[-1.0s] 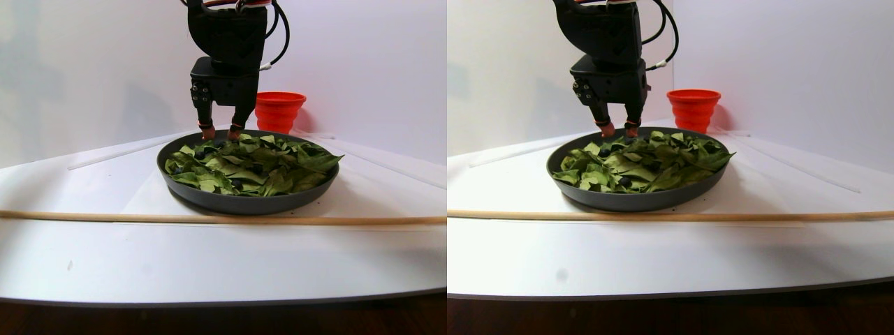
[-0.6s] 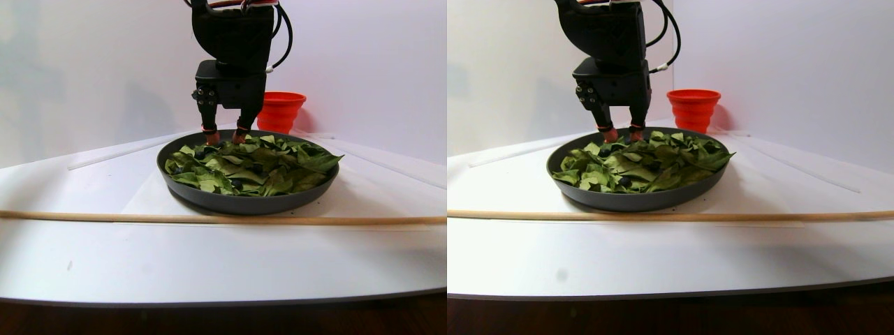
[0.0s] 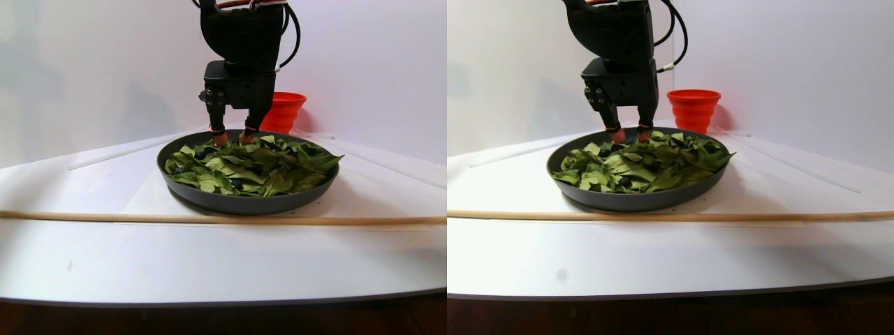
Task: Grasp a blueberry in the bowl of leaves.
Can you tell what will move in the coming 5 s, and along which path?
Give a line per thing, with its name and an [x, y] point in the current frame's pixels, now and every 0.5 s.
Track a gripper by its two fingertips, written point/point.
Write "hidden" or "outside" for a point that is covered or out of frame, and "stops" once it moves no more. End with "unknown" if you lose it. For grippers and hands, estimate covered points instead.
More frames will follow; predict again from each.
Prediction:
black robot gripper: [222, 148]/[246, 145] [232, 149]/[257, 146] [239, 160]/[266, 160] [243, 164]/[270, 165] [244, 165]/[271, 166] [245, 168]/[271, 168] [246, 169]/[272, 170] [247, 169]/[274, 172] [248, 169]/[273, 172] stops

